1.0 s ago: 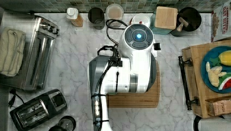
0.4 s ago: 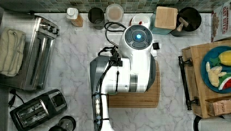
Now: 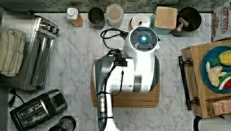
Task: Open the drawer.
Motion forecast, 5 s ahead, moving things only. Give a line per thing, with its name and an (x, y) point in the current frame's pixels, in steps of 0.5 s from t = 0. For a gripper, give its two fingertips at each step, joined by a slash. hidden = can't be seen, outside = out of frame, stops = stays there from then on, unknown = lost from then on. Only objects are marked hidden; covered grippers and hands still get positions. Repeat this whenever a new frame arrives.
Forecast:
wooden drawer with black handle: (209, 78) (209, 78) (209, 78) (209, 78) (209, 78) (209, 78) (209, 78) (209, 78) (209, 78) (207, 79) (202, 79)
gripper: (139, 62)/(121, 58) (154, 58)/(136, 59) (169, 63)/(152, 66) (182, 71)/(165, 74) (192, 72)/(175, 75) (190, 74)/(174, 78) (189, 76)/(173, 80) (189, 77)/(173, 81) (188, 78)/(173, 81) (186, 80)/(171, 81) (181, 80)/(166, 81)

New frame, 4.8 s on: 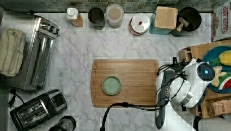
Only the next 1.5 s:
wooden drawer with black handle: (205, 79) (197, 80) (182, 83) (175, 84)
gripper: (184, 79)/(169, 81) (174, 81)/(159, 82) (155, 82)/(140, 81) (150, 83)/(135, 81)

